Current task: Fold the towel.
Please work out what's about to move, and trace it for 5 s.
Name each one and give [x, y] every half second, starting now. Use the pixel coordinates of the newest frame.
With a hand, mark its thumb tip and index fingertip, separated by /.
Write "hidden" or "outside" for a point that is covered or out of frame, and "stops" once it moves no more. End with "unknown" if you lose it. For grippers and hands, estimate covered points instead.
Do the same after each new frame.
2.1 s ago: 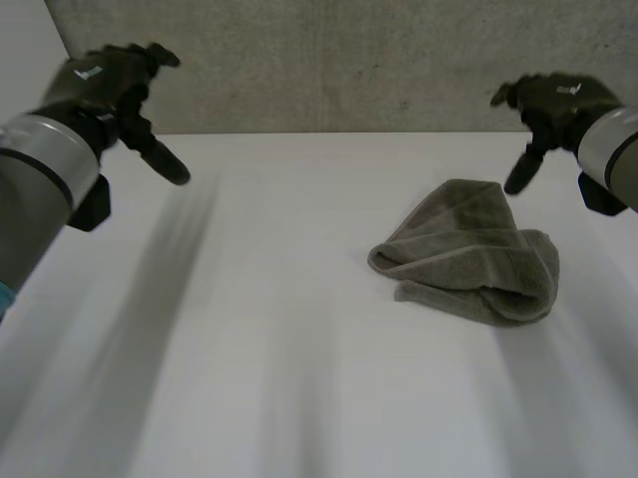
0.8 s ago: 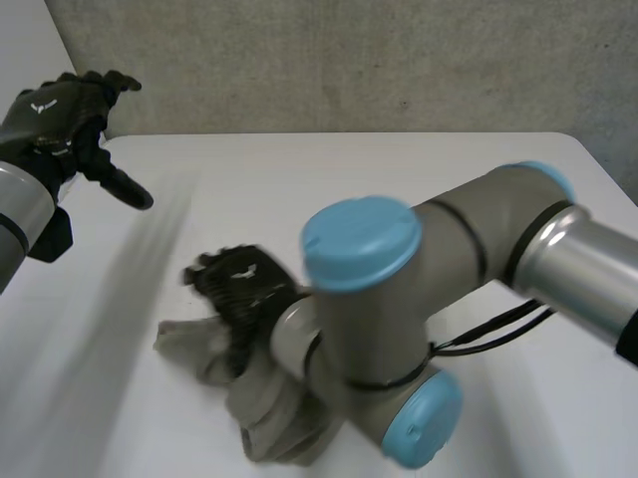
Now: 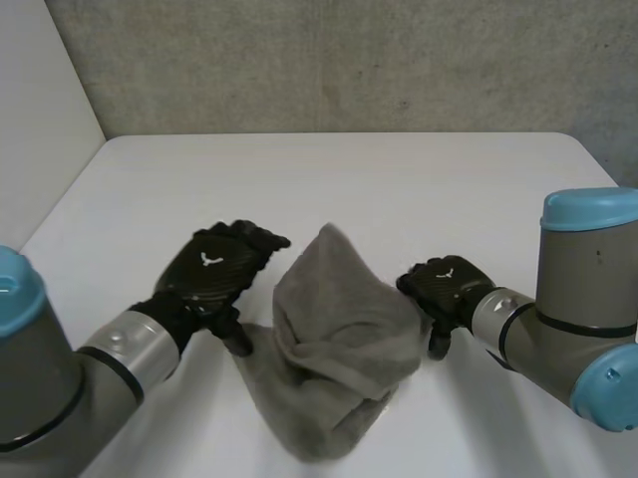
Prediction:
gray towel: [329, 349] [363, 349] [358, 354] [354, 358] [358, 302] [356, 277] [354, 297] [354, 68] hidden [336, 261] [340, 268]
left hand: [245, 351]/[288, 243] [267, 392]/[308, 292] [292, 395]/[333, 292] [317, 398]/[359, 293] [237, 294]/[261, 233] [204, 253]/[223, 200] [215, 284]/[235, 235] [187, 108]/[207, 45] outside [188, 243]/[202, 193] [192, 260]/[208, 205]
right hand: [436, 356]/[401, 285] [489, 345]/[453, 275] [461, 372]/[421, 299] [432, 399]/[390, 323] [443, 304]/[414, 266] [450, 253]/[423, 219] [431, 250]/[408, 215] outside outside [432, 264]/[395, 216] [430, 278]/[389, 220]

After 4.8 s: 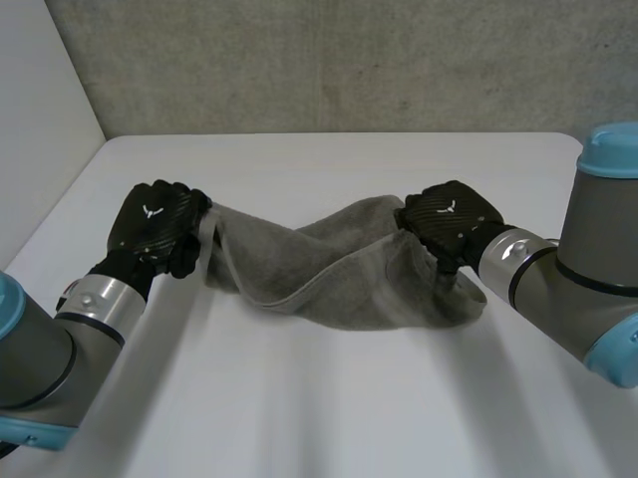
gray towel: [341, 268] [338, 269] [324, 274] [321, 274] [330, 271] [342, 268] [350, 265] [350, 260] [363, 262] [369, 262] [367, 256]
left hand: [192, 259]/[208, 204] [192, 262]/[208, 207] [143, 281]/[160, 180] [139, 267]/[149, 165] [164, 256]/[171, 165] [192, 249]/[199, 167] [212, 245]/[218, 173] [190, 222]/[197, 180] [170, 237]/[180, 215] [172, 248]/[182, 226] [184, 230]/[194, 204]
right hand: [445, 285]/[400, 220] [407, 269]/[372, 219] [381, 270]/[337, 211] [370, 255]/[336, 216] [410, 260]/[379, 224] [461, 272]/[431, 232] [501, 282]/[471, 240] [504, 256]/[473, 212] [537, 235]/[508, 198] [546, 223]/[518, 191] [528, 206]/[502, 175]

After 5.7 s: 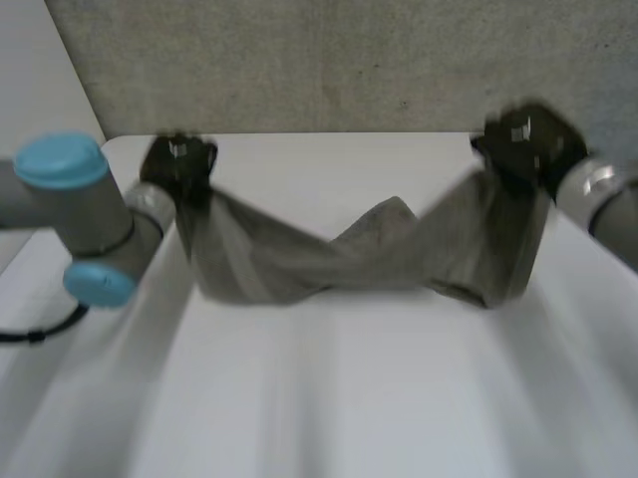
gray towel: [363, 249] [337, 48] [310, 206] [308, 223] [315, 240] [322, 256] [327, 269] [326, 269] [338, 270] [407, 281] [355, 280]
left hand: [201, 204]/[209, 174] outside [149, 211]/[153, 190] [109, 184]/[113, 156] [133, 208]/[138, 164] [157, 233]/[162, 173] [173, 254]/[178, 176] [162, 265]/[166, 167] [177, 284]/[179, 188] [177, 287]/[179, 191] [182, 284]/[184, 186]
right hand: [502, 183]/[478, 152] outside [464, 215]/[441, 185] [498, 205]/[468, 170] [494, 210]/[458, 166] [490, 214]/[449, 162] [491, 233]/[444, 171] [508, 290]/[461, 227] [515, 274]/[494, 243] [520, 202]/[499, 167] [297, 301]/[267, 264]

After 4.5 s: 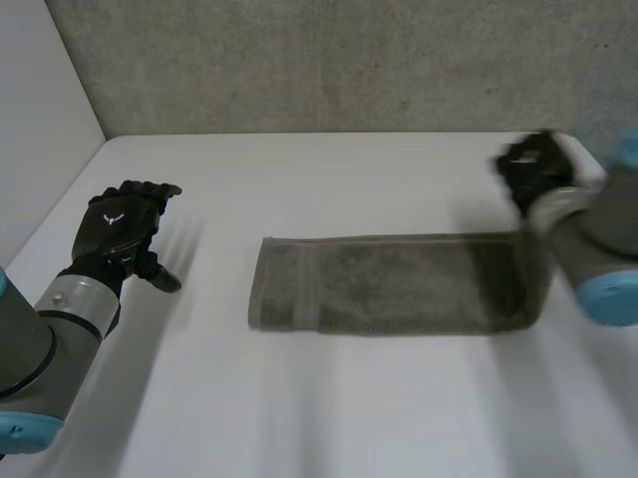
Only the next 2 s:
gray towel: [407, 281] [355, 280] [356, 281] [359, 282] [331, 282]
left hand: [177, 287]/[179, 191] [182, 284]/[184, 186] [185, 288]/[187, 190] [190, 291]/[194, 192] [202, 253]/[205, 148]
right hand: [520, 202]/[499, 167] [297, 301]/[267, 264] [390, 294]/[342, 239] [448, 293]/[410, 248] [338, 321]/[311, 296]

